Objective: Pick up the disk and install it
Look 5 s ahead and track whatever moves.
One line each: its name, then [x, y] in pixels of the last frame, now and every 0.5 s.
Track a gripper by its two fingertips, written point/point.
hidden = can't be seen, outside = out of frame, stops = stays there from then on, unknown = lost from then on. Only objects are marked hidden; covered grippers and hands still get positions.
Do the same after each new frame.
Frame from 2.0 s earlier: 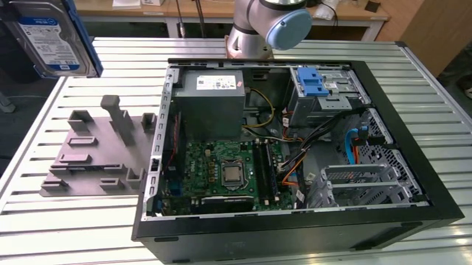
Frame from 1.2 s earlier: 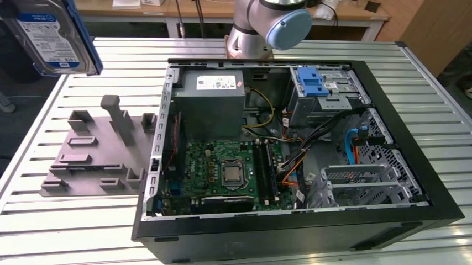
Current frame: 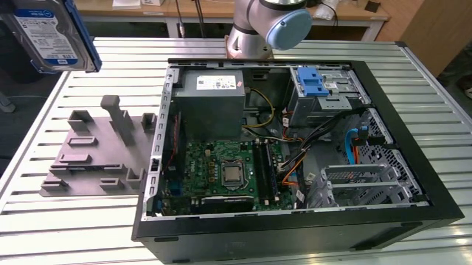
hard disk in blue caddy: [49, 29] [49, 31] [47, 33] [45, 34] [43, 31] [45, 32] [49, 33] [56, 34] [63, 35] [70, 35] [76, 35]
gripper: [21, 6]/[12, 13] [20, 7]/[10, 15] [18, 8]/[9, 16] [15, 8]/[5, 17] [13, 5]/[3, 13] [14, 6]/[4, 14] [20, 7]/[10, 15] [28, 7]/[19, 16] [36, 7]/[27, 16] [43, 8]/[35, 16] [50, 8]/[41, 16]

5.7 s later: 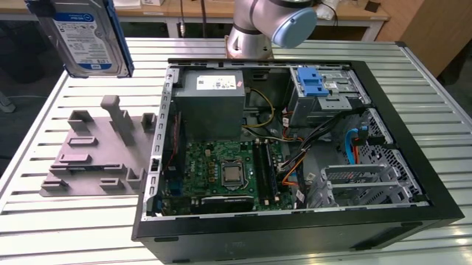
hard disk in blue caddy: [85, 35] [87, 38] [89, 40] [92, 42] [95, 44] [101, 45] [107, 45] [112, 46] [117, 47] [123, 48] [126, 50]
gripper: [59, 9]/[51, 17] [65, 9]/[57, 18] [67, 11]/[59, 19] [65, 14]/[57, 23] [66, 16]/[58, 25] [73, 17]/[66, 26] [79, 18]/[72, 27] [86, 19]/[79, 28] [91, 19]/[84, 29] [96, 20]/[90, 29] [99, 22]/[93, 31]

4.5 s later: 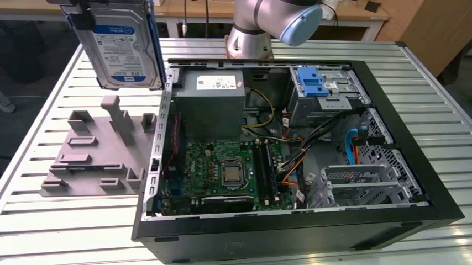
hard disk in blue caddy: [123, 48] [126, 50] [128, 53] [130, 55] [133, 57] [138, 58] [144, 58] [150, 58] [154, 58] [159, 58] [162, 58]
gripper: [96, 20]/[90, 29] [99, 22]/[93, 31] [101, 24]/[94, 34] [102, 27]/[96, 37] [105, 29]/[99, 39] [110, 30]/[104, 40] [117, 30]/[111, 41] [123, 30]/[118, 41] [129, 31]/[124, 41] [134, 31]/[129, 41] [135, 30]/[131, 40]

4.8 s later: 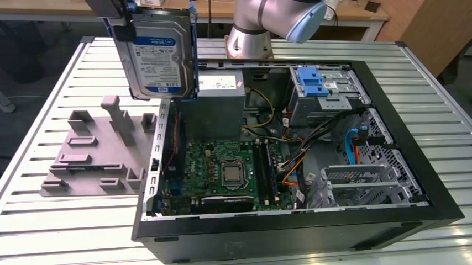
hard disk in blue caddy: [162, 58] [163, 58] [165, 58] [168, 58] [173, 59] [178, 59] [185, 59] [192, 59] [200, 60] [205, 60] [210, 60]
gripper: [135, 30]/[130, 40] [136, 30]/[131, 40] [137, 30]/[133, 41] [140, 31]/[136, 41] [145, 31]/[141, 42] [152, 31]/[149, 42] [159, 32]/[156, 42] [165, 32]/[162, 43] [173, 33]/[171, 43] [180, 33]/[178, 44] [185, 33]/[183, 44]

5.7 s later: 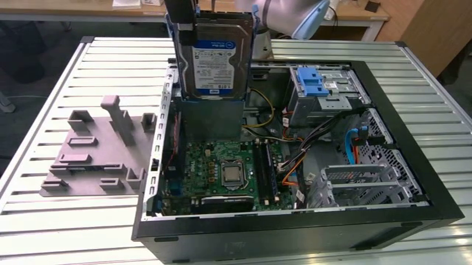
hard disk in blue caddy: [217, 60] [219, 62] [221, 65] [223, 67] [229, 68] [237, 69] [244, 70] [251, 70] [258, 71] [262, 72] [264, 73]
gripper: [192, 34]/[191, 44] [196, 34]/[195, 45] [197, 36]/[196, 47] [198, 39]/[197, 50] [205, 41]/[204, 52] [213, 42]/[212, 53] [222, 43]/[222, 54] [230, 43]/[231, 55] [234, 44]/[234, 55] [238, 45]/[239, 56] [241, 45]/[242, 57]

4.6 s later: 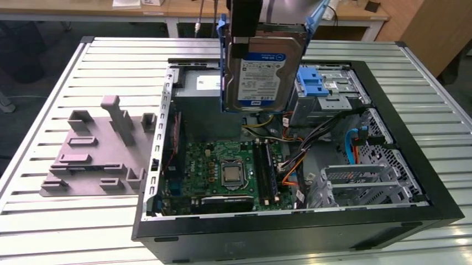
hard disk in blue caddy: [263, 72] [265, 73] [266, 73] [266, 75] [266, 76] [266, 77] [266, 78] [267, 79] [267, 80] [268, 82] [270, 83]
gripper: [239, 45]/[240, 57] [241, 46]/[242, 57] [241, 46]/[242, 57] [241, 46]/[242, 57] [242, 48]/[243, 60] [242, 50]/[243, 62] [242, 50]/[243, 62] [242, 51]/[243, 63] [242, 52]/[243, 64] [243, 54]/[244, 66] [244, 55]/[245, 68]

